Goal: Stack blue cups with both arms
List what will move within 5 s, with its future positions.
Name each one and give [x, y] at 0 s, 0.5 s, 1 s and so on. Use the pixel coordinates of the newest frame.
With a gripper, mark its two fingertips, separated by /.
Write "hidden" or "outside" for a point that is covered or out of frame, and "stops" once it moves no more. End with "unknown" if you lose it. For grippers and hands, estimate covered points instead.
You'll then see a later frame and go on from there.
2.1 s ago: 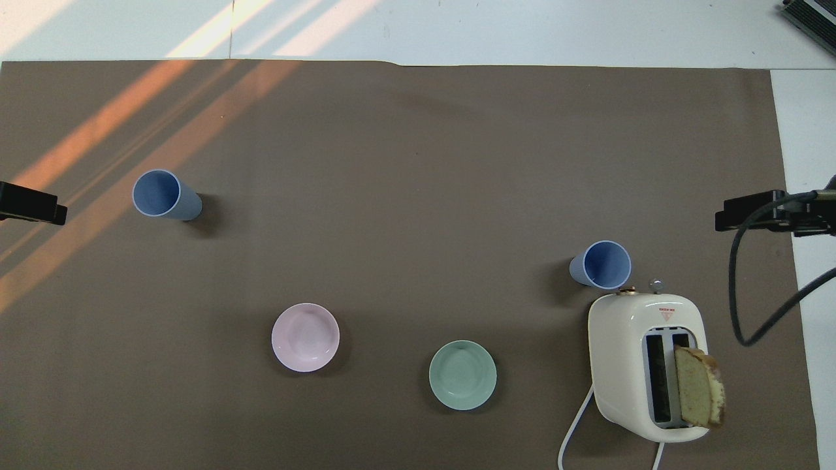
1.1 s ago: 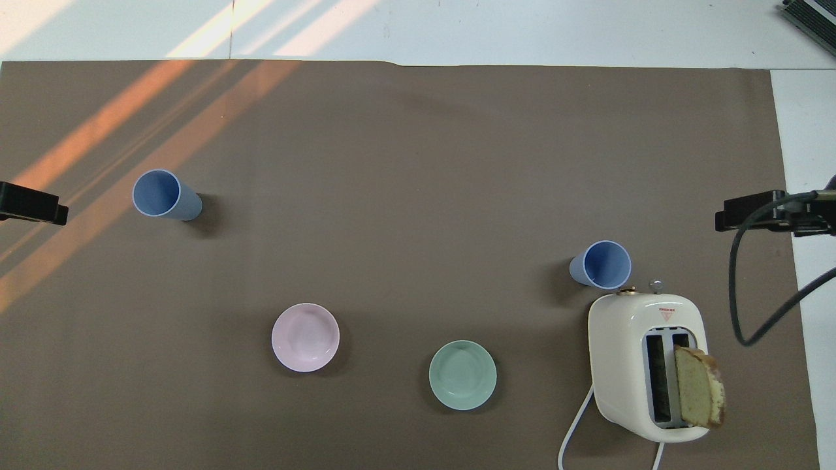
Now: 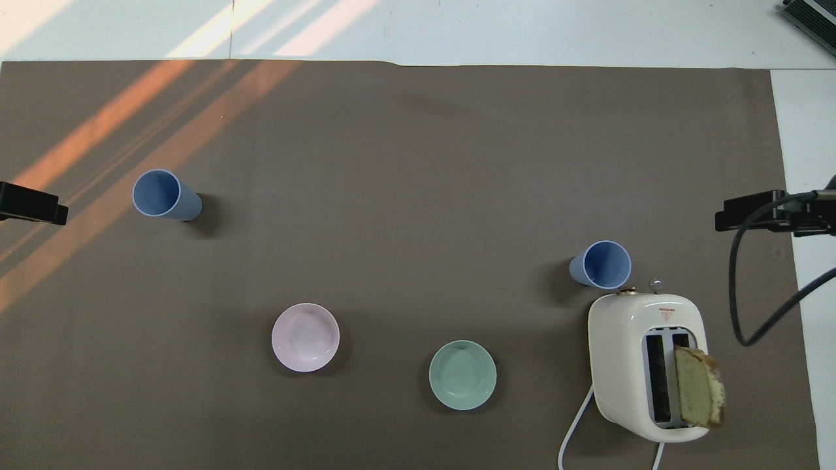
robot's left gripper: [55, 214]/outside [55, 214]/outside [55, 214]/outside [55, 214]/outside [56, 215]/outside [56, 213]/outside [55, 211]/outside [55, 202]/outside [71, 176]/[0, 170] [120, 171]/[61, 164] [144, 178]/[93, 169]

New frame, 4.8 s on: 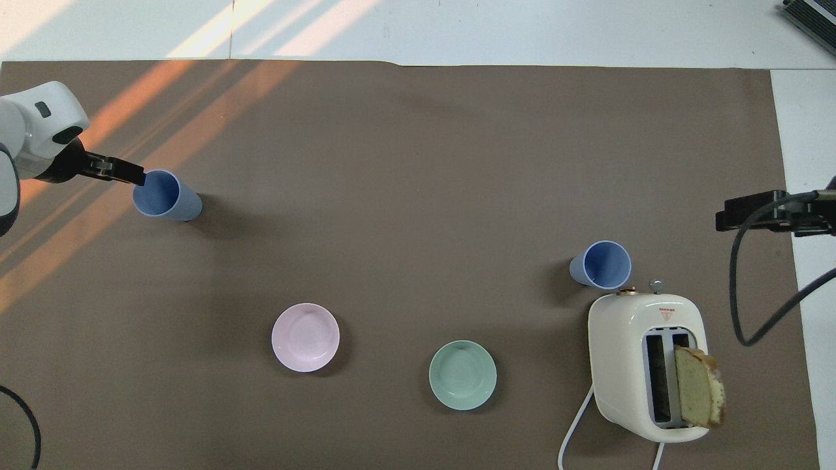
blue cup: [166, 196] [166, 196] [166, 199] [201, 197] [322, 222] [382, 246] [389, 251] stops
robot's left gripper: [136, 177]/[83, 169] [158, 195]/[116, 188] [146, 200]/[143, 199] [185, 195]/[183, 194] [309, 219]/[307, 218] [366, 243]/[364, 242] [375, 248]/[362, 246] [378, 242]/[328, 237] [223, 202]/[164, 198] [81, 182]/[11, 172] [73, 182]/[4, 173]
robot's right gripper: [797, 227]/[723, 222] [797, 227]/[723, 222] [797, 227]/[723, 221] [797, 227]/[723, 221] [797, 227]/[723, 221] [797, 227]/[723, 221] [800, 227]/[726, 221] [777, 227]/[707, 221] [693, 232]/[638, 227] [659, 244]/[609, 241] [659, 249]/[609, 249]

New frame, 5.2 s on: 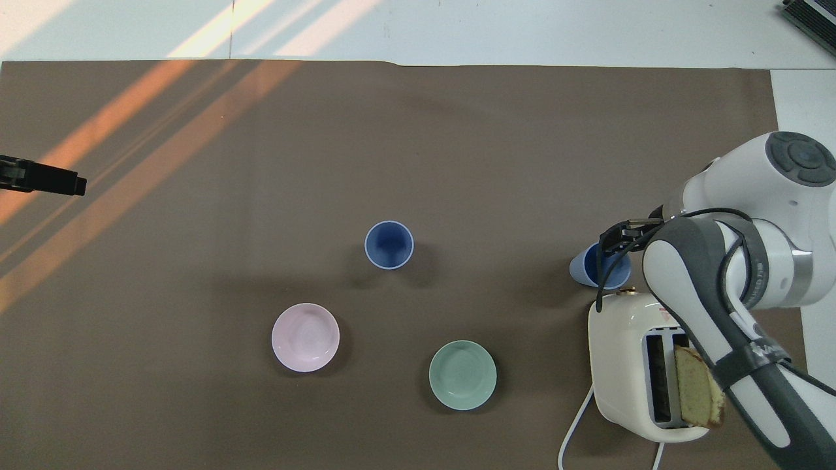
blue cup: [601, 265] [601, 265] [601, 261] [587, 234] [502, 223] [412, 233] [392, 235] [386, 240] stops
robot's left gripper: [74, 184]/[5, 175] [81, 195]/[12, 189] stops
robot's right gripper: [657, 251]/[608, 250] [645, 262]/[610, 266] [623, 259]/[621, 259] [630, 230]/[628, 230] [532, 212]/[529, 212] [436, 235]/[433, 236] [419, 224]/[417, 224] [413, 236]/[411, 236] [428, 229]/[403, 231] [515, 202]/[455, 201] [682, 181]/[613, 180]

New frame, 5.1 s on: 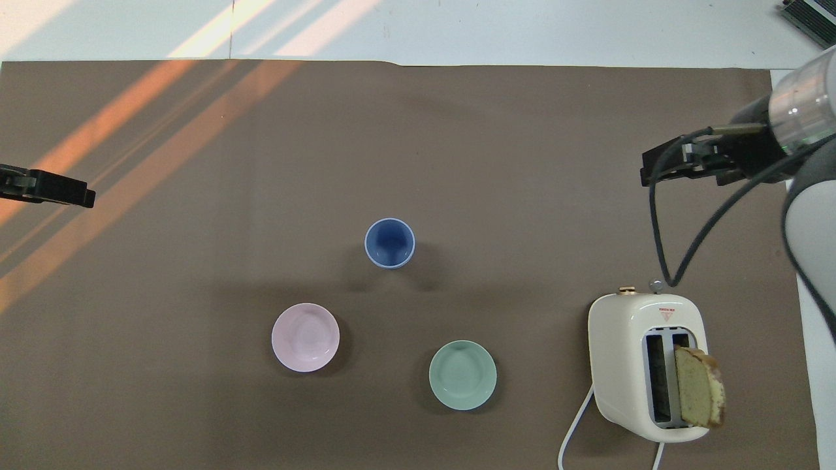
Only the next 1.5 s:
robot's right gripper: [716, 176]/[646, 177] [805, 177]/[731, 177] [786, 181]/[714, 182] [793, 183]/[721, 183]

